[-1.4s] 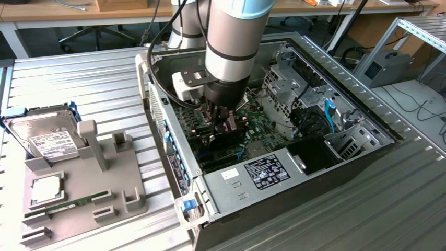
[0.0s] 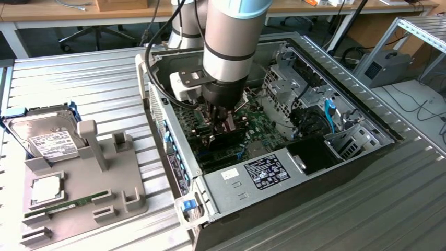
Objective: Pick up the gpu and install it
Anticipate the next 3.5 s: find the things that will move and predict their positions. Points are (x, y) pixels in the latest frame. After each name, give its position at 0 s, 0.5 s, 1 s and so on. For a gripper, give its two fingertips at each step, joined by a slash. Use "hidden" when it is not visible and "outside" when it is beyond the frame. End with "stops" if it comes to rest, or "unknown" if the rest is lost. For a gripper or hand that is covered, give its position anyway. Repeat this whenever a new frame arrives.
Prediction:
black robot gripper: (213, 136)/(211, 132) (212, 136)/(211, 132) (212, 135)/(210, 131) (212, 134)/(210, 130) (214, 131)/(213, 126) (217, 127)/(215, 123) (219, 124)/(217, 120) (220, 122)/(219, 118)

